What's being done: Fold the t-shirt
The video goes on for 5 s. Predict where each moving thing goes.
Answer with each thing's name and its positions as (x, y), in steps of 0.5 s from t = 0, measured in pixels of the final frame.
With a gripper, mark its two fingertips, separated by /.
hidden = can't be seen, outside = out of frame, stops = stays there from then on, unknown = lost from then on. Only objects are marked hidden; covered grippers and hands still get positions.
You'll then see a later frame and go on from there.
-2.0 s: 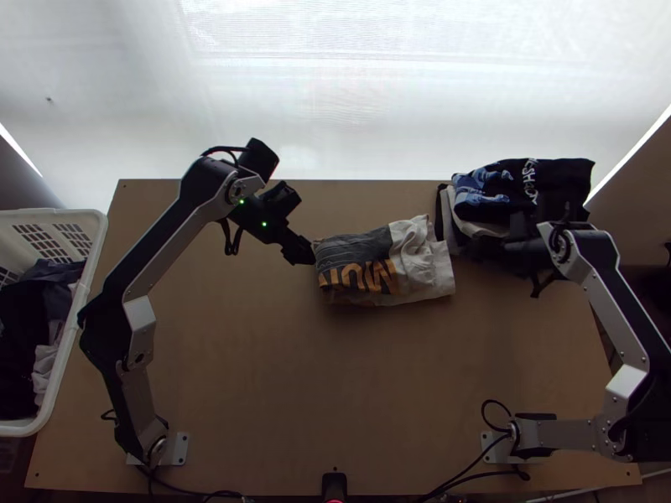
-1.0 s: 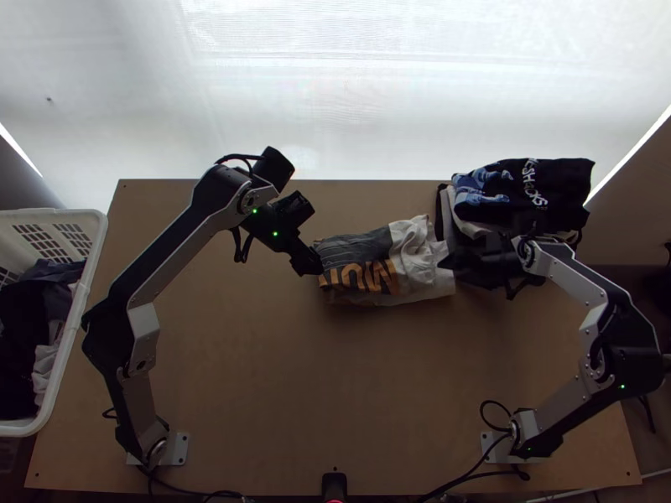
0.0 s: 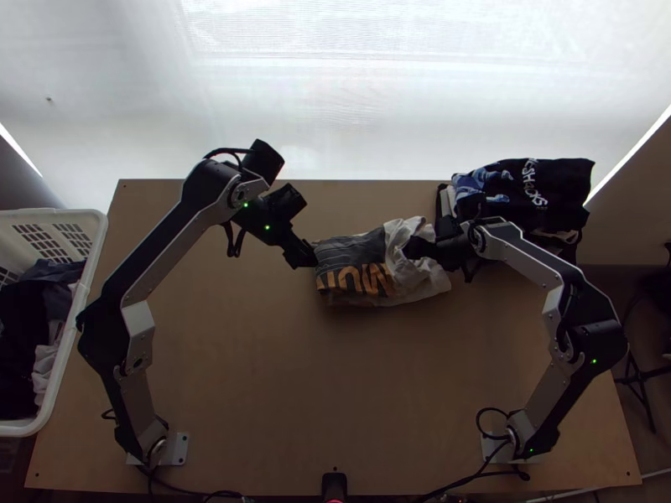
white t-shirt with gray and orange print: (382, 265) (381, 260) (404, 228) (441, 205) (455, 232) (468, 259) (487, 276) (509, 286) (527, 294) stops
robot's left gripper: (297, 247)/(317, 268) (289, 239)/(309, 260) (285, 233)/(306, 254) (284, 233)/(305, 254) (285, 232)/(306, 253) (287, 232)/(309, 253) (288, 231)/(310, 252) (288, 232)/(310, 253) (282, 230)/(304, 251) (276, 234)/(298, 255) (275, 232)/(297, 254)
robot's right gripper: (394, 257)/(419, 266) (409, 266)/(412, 267) (421, 210)/(424, 210) (454, 165)/(458, 165) (441, 187)/(445, 187) (477, 236)/(481, 236) (521, 268)/(525, 269) (551, 277)/(555, 278) (562, 288)/(581, 296) (576, 255)/(619, 265) (499, 253)/(525, 267)

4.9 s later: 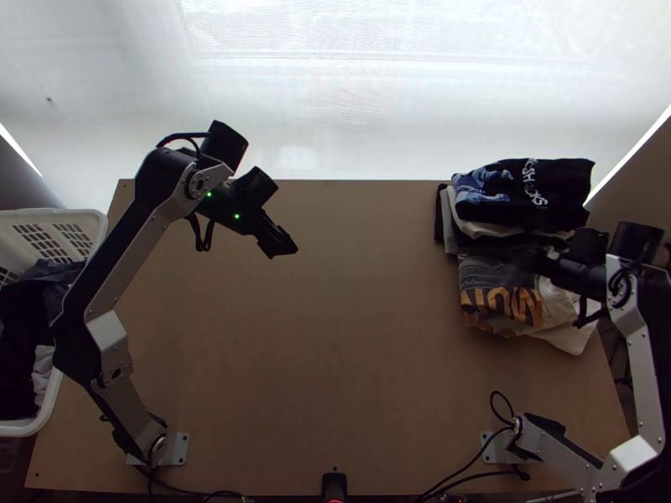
white t-shirt with gray and orange print: (527, 297) (527, 297) (528, 297) (530, 298) (535, 300) (539, 302) (539, 302) (546, 305) (547, 307) stops
robot's left gripper: (275, 232)/(297, 254) (273, 229)/(295, 250) (263, 223)/(286, 243) (260, 223)/(283, 243) (256, 224)/(279, 243) (256, 220)/(279, 239) (257, 218)/(280, 236) (251, 213)/(274, 230) (254, 212)/(276, 230) (261, 209)/(283, 227) (263, 204)/(285, 222)
robot's right gripper: (503, 249)/(531, 261) (538, 274)/(565, 294) (577, 301)/(609, 321) (526, 251)/(566, 252) (484, 273)/(519, 271) (509, 274)/(545, 280) (552, 279)/(589, 293) (565, 319)/(599, 339) (572, 284)/(611, 302) (510, 299)/(547, 309) (494, 326)/(529, 336)

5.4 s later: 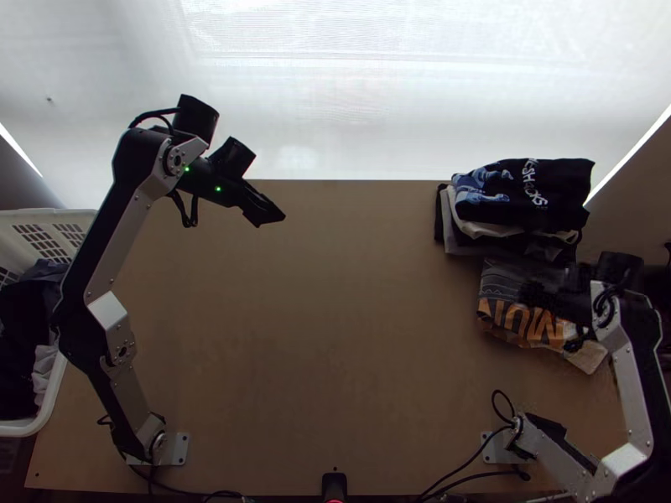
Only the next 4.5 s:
white t-shirt with gray and orange print: (545, 311) (541, 311) (528, 311) (520, 310) stops
robot's left gripper: (263, 203)/(286, 221) (259, 200)/(283, 218) (257, 199)/(281, 217) (256, 197)/(280, 215) (176, 168)/(214, 190) (82, 238)/(134, 247) (86, 286)/(136, 287) (101, 308)/(140, 300) (117, 317)/(153, 308) (119, 319)/(155, 309)
robot's right gripper: (515, 291)/(552, 302) (512, 295)/(544, 302) (483, 307)/(512, 304) (480, 286)/(511, 280) (525, 219)/(573, 215) (552, 258)/(605, 256) (521, 289)/(568, 289) (492, 305)/(532, 305) (488, 309)/(528, 309) (488, 309)/(527, 309)

